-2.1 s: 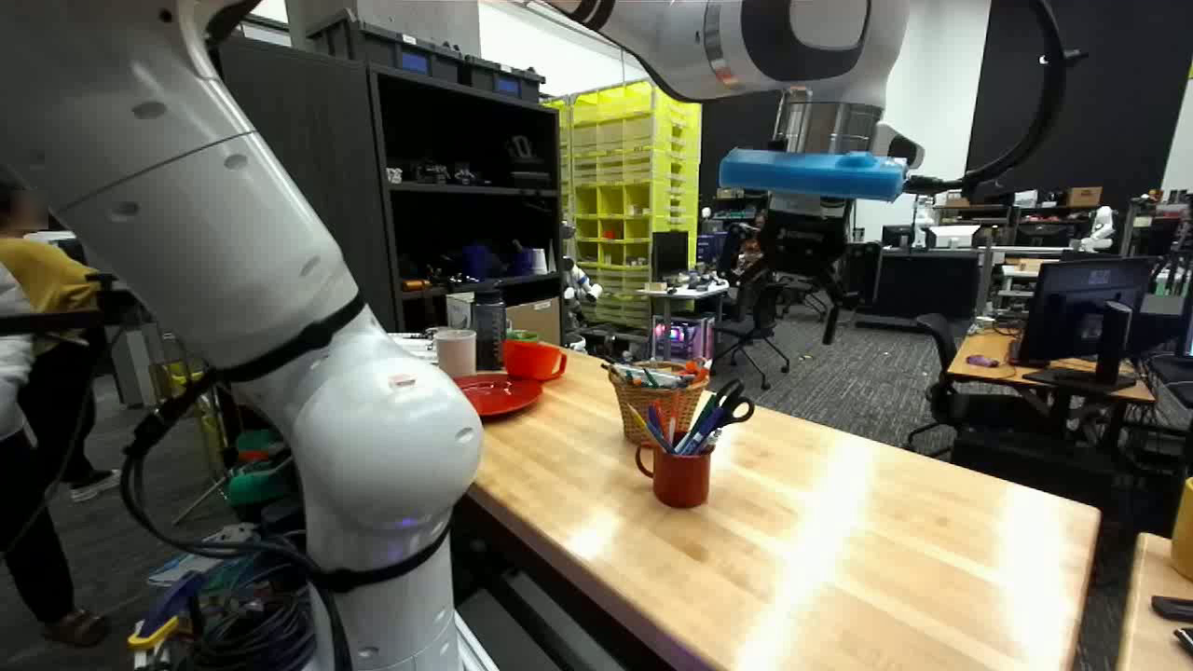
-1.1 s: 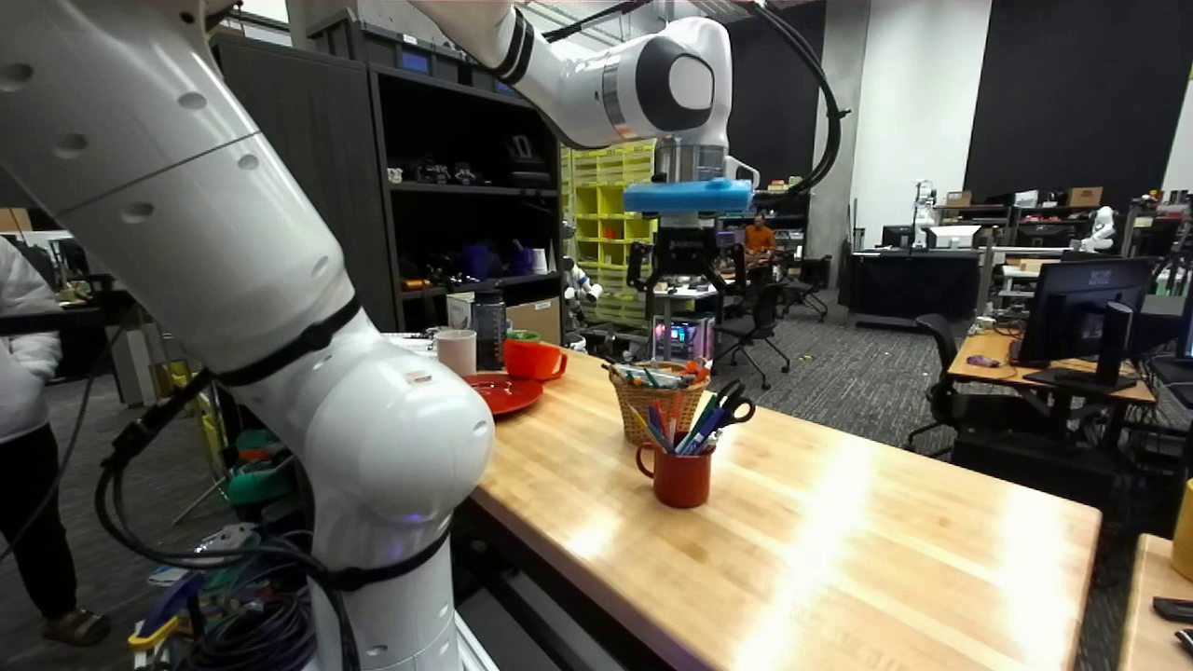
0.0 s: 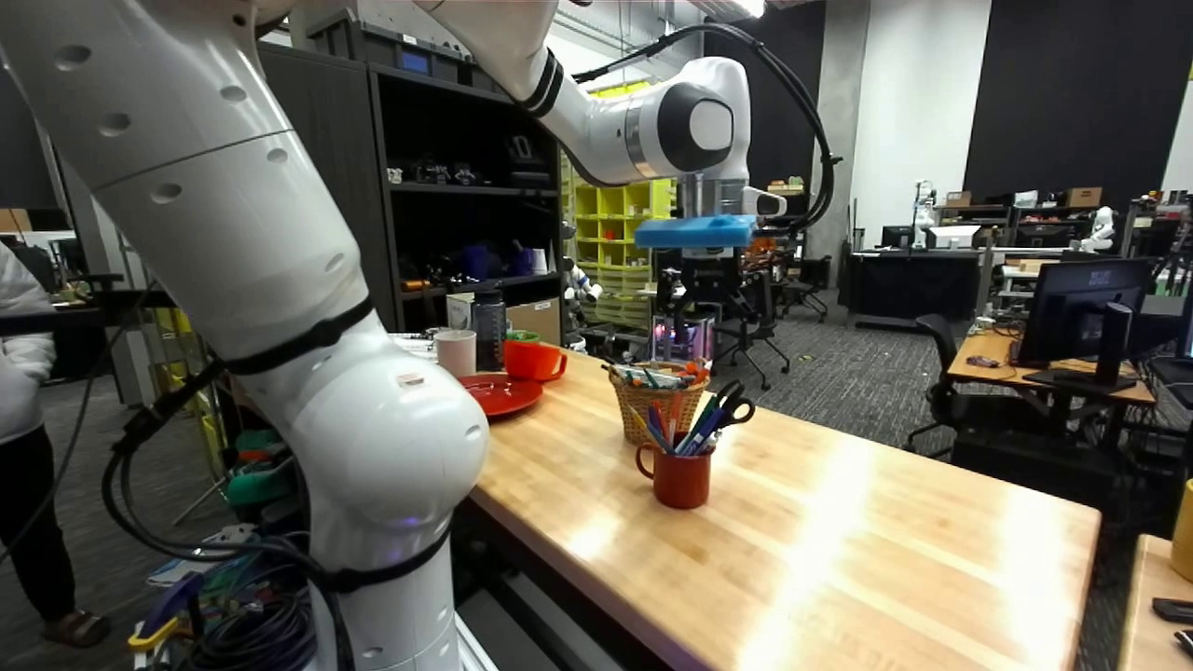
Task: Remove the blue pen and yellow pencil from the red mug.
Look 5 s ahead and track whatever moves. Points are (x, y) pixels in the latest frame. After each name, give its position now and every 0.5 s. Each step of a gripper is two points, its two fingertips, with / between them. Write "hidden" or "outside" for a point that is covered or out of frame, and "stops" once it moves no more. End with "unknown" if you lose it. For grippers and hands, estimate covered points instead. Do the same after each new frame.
gripper: (742, 352)/(682, 346) (715, 383)/(654, 374) (698, 389)/(637, 380) (670, 381)/(610, 375) (653, 395)/(594, 393) (657, 409)/(598, 409) (660, 416)/(601, 417) (659, 418)/(601, 418) (659, 421)/(600, 422) (645, 428)/(613, 428) (635, 425)/(628, 425)

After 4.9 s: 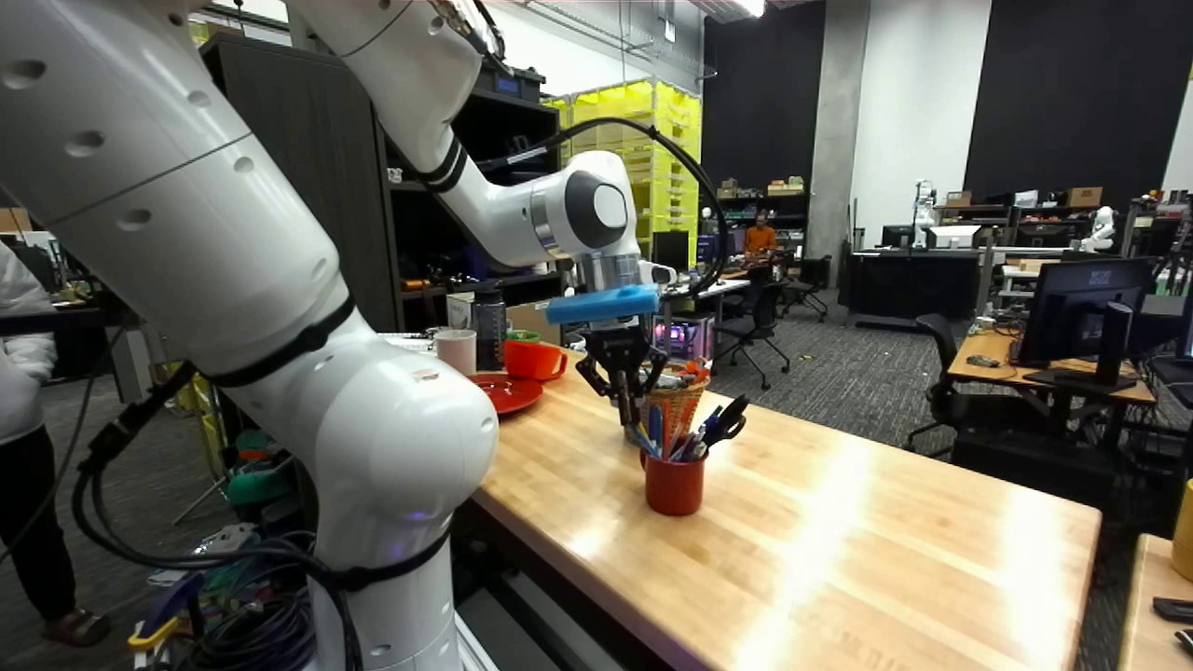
blue pen: (658, 460) (659, 443) (661, 414) (672, 365) (709, 342) (747, 382) (757, 411) (763, 413) (790, 424) (828, 477) (833, 531)
gripper: (635, 425)/(628, 425) (638, 419)/(632, 420) (644, 377)/(638, 378) (644, 311)/(637, 313) (690, 284)/(683, 286) (748, 337)/(740, 337) (751, 347)/(743, 348) (745, 354)/(737, 354) (785, 364)/(777, 365) (830, 423)/(822, 422) (833, 467)/(823, 466)

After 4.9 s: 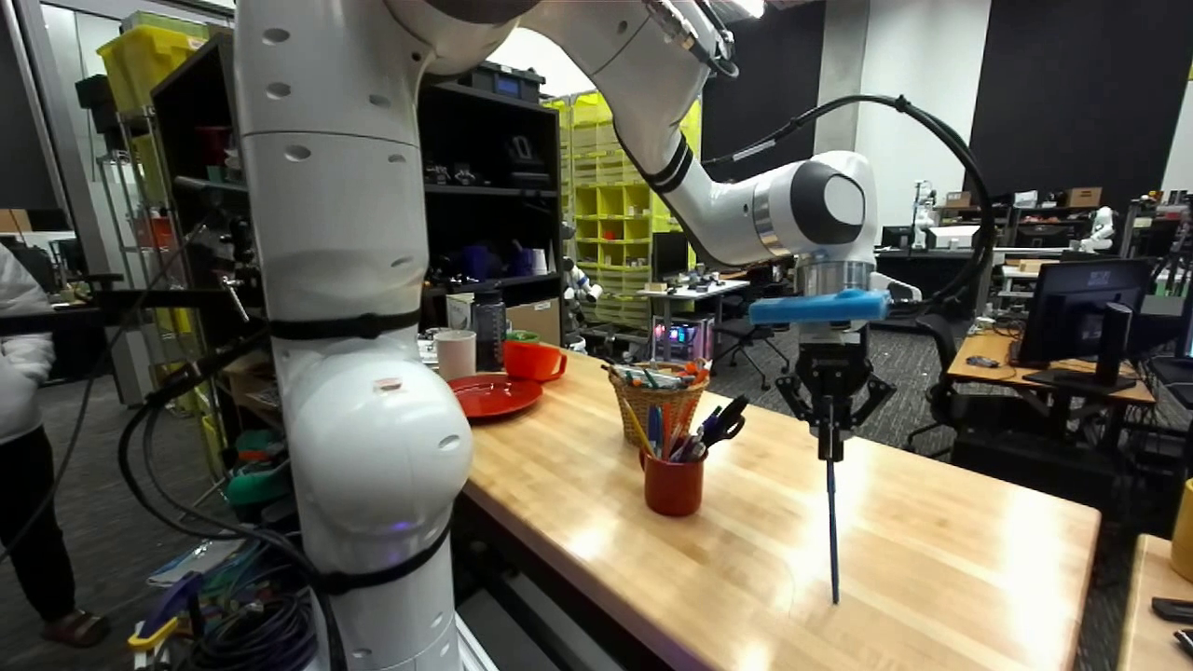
blue pen: (833, 526) (832, 546) (831, 567) stops
gripper: (835, 462)/(826, 460) (843, 460)/(808, 455) (856, 361)/(784, 361) (785, 298)/(709, 303) (659, 347)/(589, 338) (654, 351)/(586, 342) (613, 346)/(549, 340) (624, 356)/(564, 355) (643, 385)/(584, 388) (645, 397)/(586, 405) (642, 408)/(584, 419)

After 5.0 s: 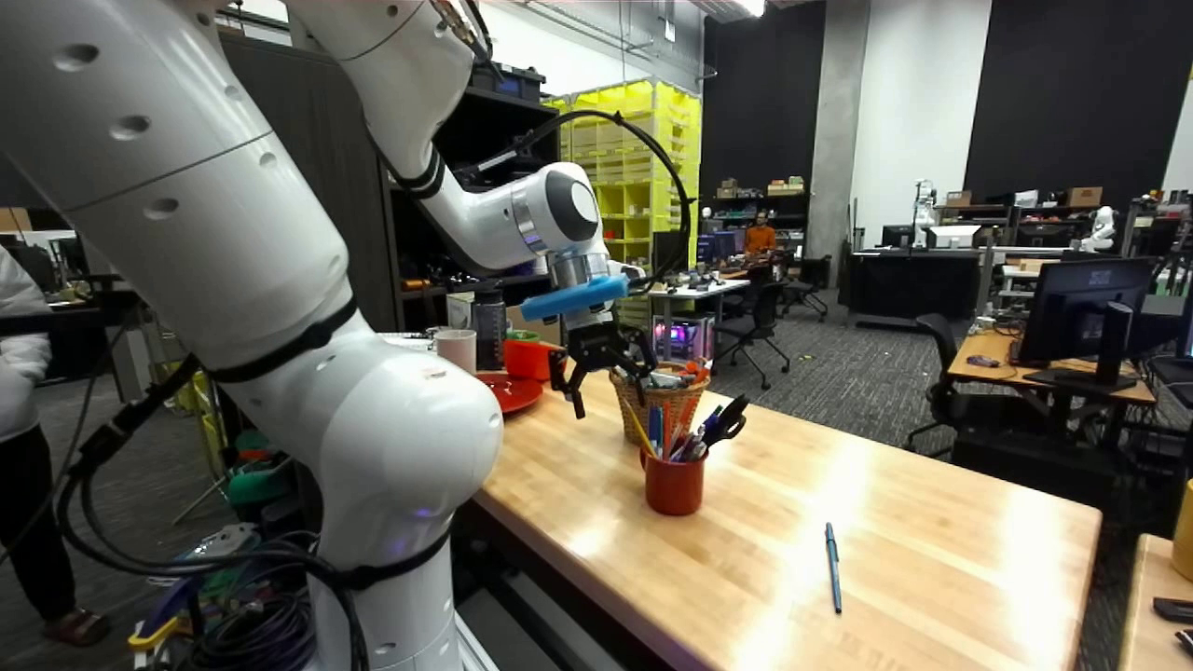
yellow pencil: (654, 453) (654, 453) (654, 453) (652, 452) (659, 432) (678, 373) (688, 344) (730, 340) (786, 370) (803, 388) (820, 398)
gripper: (642, 408)/(584, 419) (642, 411)/(586, 423) (640, 416)/(594, 426) (632, 418)/(619, 421) (649, 392)/(644, 393) (663, 318)/(657, 320) (670, 299)/(664, 302) (715, 278)/(708, 281) (789, 320)/(781, 322) (797, 329)/(790, 331) (817, 351)/(809, 352)

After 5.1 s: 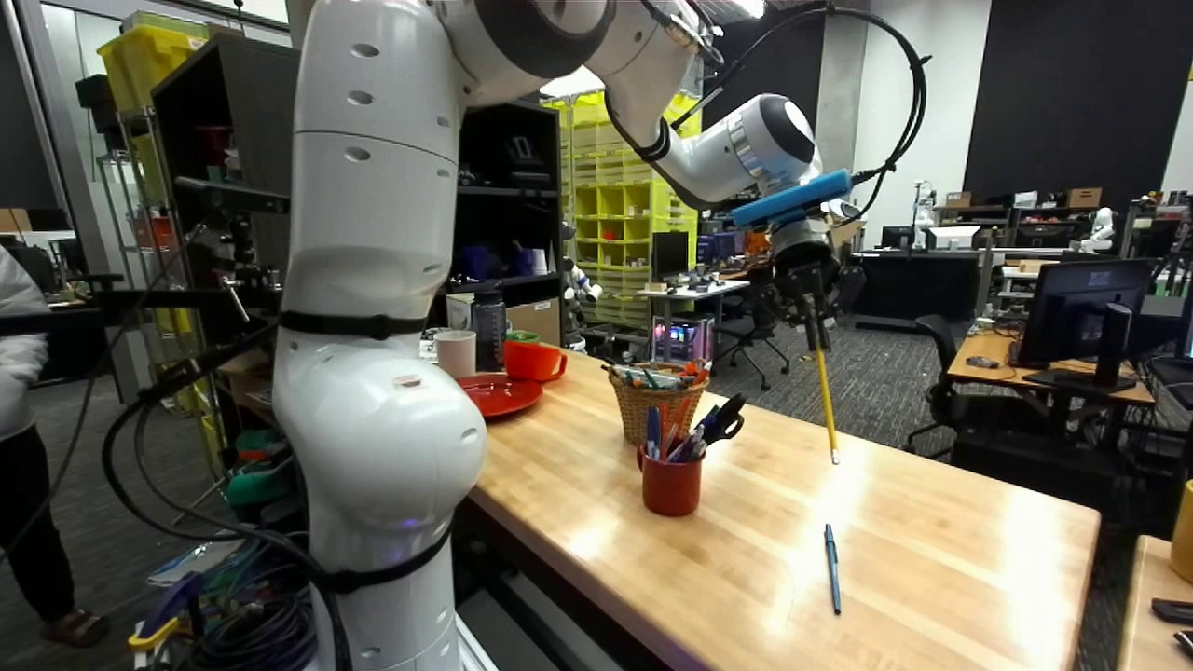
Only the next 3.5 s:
yellow pencil: (826, 401) (835, 408) (826, 425) (813, 416) (814, 421) (816, 464) (817, 499) (818, 499)
gripper: (824, 352)/(817, 353) (838, 361)/(831, 363) (834, 387)/(827, 387) (827, 380)/(821, 379) (828, 379)/(821, 379) (844, 373)/(806, 373) (841, 294)/(779, 294) (820, 249)/(760, 245)

